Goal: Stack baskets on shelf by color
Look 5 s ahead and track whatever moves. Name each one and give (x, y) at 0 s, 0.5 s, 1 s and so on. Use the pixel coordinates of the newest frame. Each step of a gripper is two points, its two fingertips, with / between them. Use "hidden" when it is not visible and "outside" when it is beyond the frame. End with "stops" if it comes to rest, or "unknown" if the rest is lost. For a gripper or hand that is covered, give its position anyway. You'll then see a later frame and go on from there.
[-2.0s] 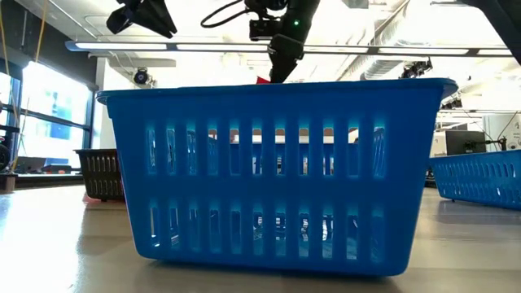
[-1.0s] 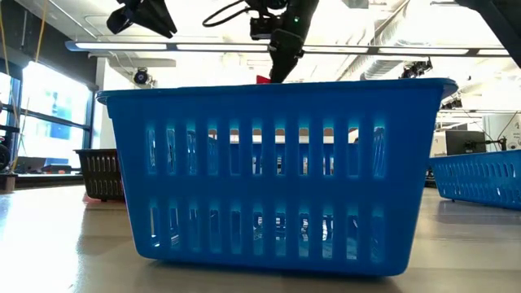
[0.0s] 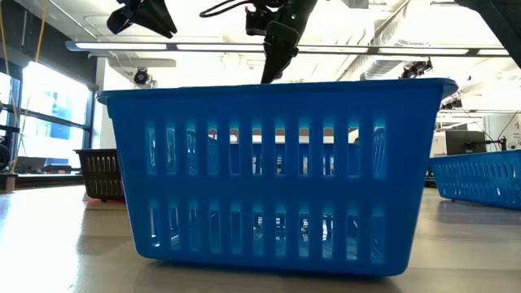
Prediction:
black plastic basket: (121, 175) (121, 175) (121, 175) (121, 175) (121, 175) (121, 175) (121, 175) (121, 175) (121, 175) (123, 174) (164, 146)
robot's left gripper: (173, 37)/(176, 33) (174, 36)/(177, 32) (161, 37)/(165, 32) (146, 61)/(150, 57) (126, 84)/(131, 80) (130, 95)/(136, 88) (118, 114)/(129, 105) (118, 144)/(131, 140) (111, 172)/(124, 171) (131, 171)/(132, 171) (161, 147)/(162, 147)
robot's right gripper: (263, 86)/(263, 87) (270, 65)/(271, 66) (289, 47)/(289, 51) (296, 36)/(296, 40) (297, 21)/(299, 26) (308, 9)/(310, 15) outside outside outside (357, 19)/(356, 24) (386, 44)/(385, 47)

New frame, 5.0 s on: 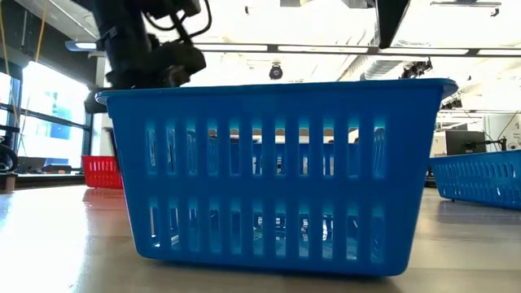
black plastic basket: (164, 146) (212, 105) (254, 68) (257, 63) (258, 62) (264, 59) (269, 55) (296, 57) (326, 51) (334, 44) (334, 42)
robot's left gripper: (161, 147)/(162, 147) (208, 97)/(209, 97) (232, 70)/(232, 70) (236, 65)/(236, 65) (237, 64)/(237, 64) (244, 58)/(244, 58) (246, 57)/(249, 54) (244, 57)/(253, 42) (241, 53)/(249, 35) (238, 48)/(245, 33) (236, 62)/(245, 54)
robot's right gripper: (386, 44)/(385, 47) (385, 34)/(388, 37) (334, 25)/(341, 30) (306, 6)/(314, 12) (298, 22)/(313, 30) (293, 40)/(308, 46) (305, 49)/(306, 50) (324, 55)/(324, 55) (352, 47)/(352, 47) (354, 39)/(354, 39) (353, 38)/(353, 38)

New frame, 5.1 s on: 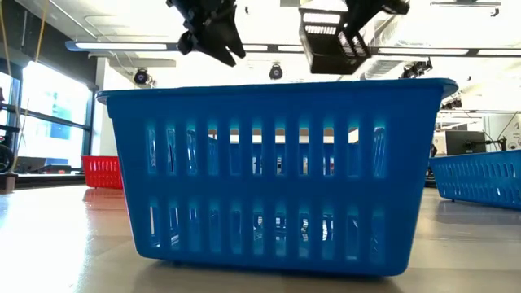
black plastic basket: (334, 42) (326, 48) (325, 55) (326, 69) (328, 82) (329, 88) hidden hidden hidden hidden hidden
robot's left gripper: (235, 65)/(244, 58) (231, 73)/(240, 68) (229, 76)/(238, 70) (229, 76)/(238, 70) (226, 78)/(235, 73) (226, 78)/(235, 73) (226, 78)/(235, 73) (223, 80)/(232, 75) (208, 87)/(218, 83) (184, 75)/(194, 69) (172, 64)/(182, 53)
robot's right gripper: (347, 39)/(347, 39) (339, 48)/(339, 48) (338, 59)/(338, 59) (348, 71)/(348, 71) (346, 85)/(346, 85) (346, 88)/(346, 88) (345, 89)/(349, 91) (342, 79)/(348, 83) (349, 70)/(353, 74) (342, 62)/(345, 67) (339, 55)/(342, 60)

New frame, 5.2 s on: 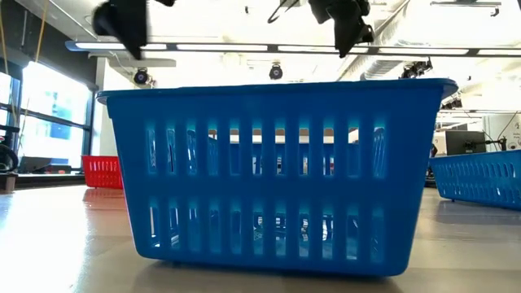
red plastic basket: hidden hidden hidden hidden hidden (2, 147) (127, 64) (203, 60) (217, 61) (221, 59) (225, 58)
robot's left gripper: (139, 59)/(144, 47) (42, 43)/(12, 24) outside outside outside outside (114, 85)/(114, 85) (183, 65)/(183, 65) (194, 50)/(194, 50) (198, 54)/(198, 54) (200, 55)/(200, 55)
robot's right gripper: (338, 50)/(341, 56) (339, 39)/(342, 46) (339, 38)/(342, 44) (339, 38)/(342, 44) (338, 38)/(341, 44) (338, 37)/(340, 44) (323, 39)/(326, 47) (281, 20)/(284, 30) outside/(258, 6) (237, 12)/(244, 24) (239, 42)/(247, 52)

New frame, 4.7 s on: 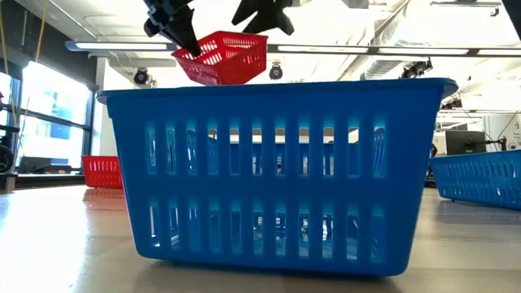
red plastic basket: (222, 59) (227, 57) (228, 50) (240, 46) (252, 43) (267, 38) (286, 50) (295, 54) (277, 63) (271, 77) (272, 84)
robot's left gripper: (199, 56)/(199, 56) (204, 52)/(204, 52) (205, 51)/(207, 49) (209, 46)/(212, 40) (208, 36)/(212, 29) (209, 34)/(214, 29) (199, 12)/(205, 8) (194, 16)/(201, 13) stops
robot's right gripper: (234, 25)/(242, 36) (240, 48)/(247, 55) (244, 53)/(245, 53) (255, 60)/(255, 61) (262, 61)/(262, 61) (282, 47)/(282, 47) (300, 56)/(300, 56) (311, 58)/(311, 58) (294, 69)/(294, 69) (290, 81)/(290, 81) (291, 86)/(291, 86)

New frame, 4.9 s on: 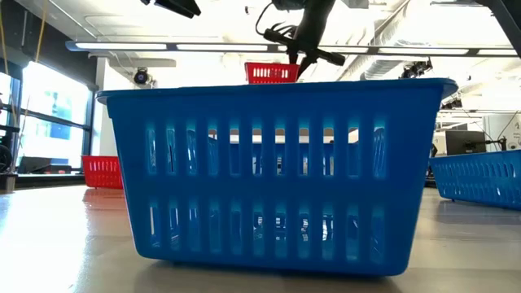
red plastic basket: (272, 83) (274, 90) (273, 100) stops
robot's left gripper: (194, 16)/(200, 15) (194, 17)/(200, 15) (194, 17)/(200, 15) (192, 19)/(199, 17) (190, 22)/(197, 20) stops
robot's right gripper: (290, 85)/(290, 85) (289, 85)/(292, 86) (291, 79)/(299, 82) (308, 70)/(316, 72) (329, 59)/(336, 60) (353, 45)/(360, 46) (402, 47)/(411, 51) (465, 81)/(478, 83) (518, 116)/outside outside outside

